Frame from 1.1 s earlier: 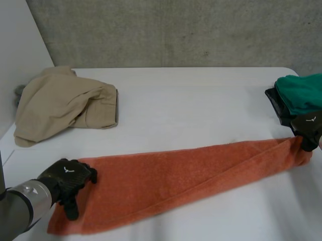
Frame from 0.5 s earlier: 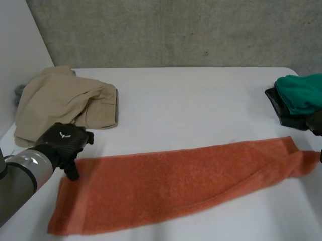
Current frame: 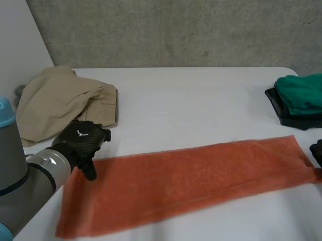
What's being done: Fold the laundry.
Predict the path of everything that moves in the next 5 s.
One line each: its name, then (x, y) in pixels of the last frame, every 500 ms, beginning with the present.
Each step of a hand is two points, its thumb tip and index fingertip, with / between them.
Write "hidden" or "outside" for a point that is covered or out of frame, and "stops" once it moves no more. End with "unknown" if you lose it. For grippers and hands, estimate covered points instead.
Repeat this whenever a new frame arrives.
orange towel: (180, 185) (208, 185) (208, 185) (208, 185) (206, 184) (192, 183) (178, 192) (175, 194) (186, 189) (181, 197) (179, 199)
left black robot hand: (92, 178)/(108, 139) (88, 169)/(104, 129) (71, 152)/(84, 104) (88, 166)/(104, 120) (84, 162)/(100, 114) (69, 144)/(83, 91) (92, 152)/(111, 96) (125, 188)/(142, 140) (123, 169)/(137, 122) (108, 157)/(117, 104) (151, 187)/(163, 128)
right black robot hand: (321, 167)/(312, 149) outside (271, 132)/(253, 87) outside outside (204, 140)/(186, 122) (192, 164)/(159, 120) (241, 201)/(208, 160) (268, 174)/(250, 149) (177, 225)/(161, 210) (208, 192)/(179, 153)

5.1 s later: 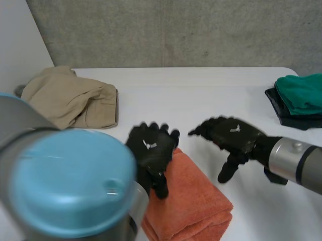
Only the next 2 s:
orange towel: (179, 199) (179, 199) (179, 199) (179, 199) (166, 188)
left black robot hand: (163, 195)/(176, 135) (156, 182)/(162, 125) (162, 149)/(179, 92) (176, 149)/(199, 91) (178, 152)/(201, 94)
right black robot hand: (222, 180)/(189, 134) (225, 189)/(187, 147) (224, 228)/(175, 189) (220, 240)/(169, 199) (202, 210)/(171, 179)

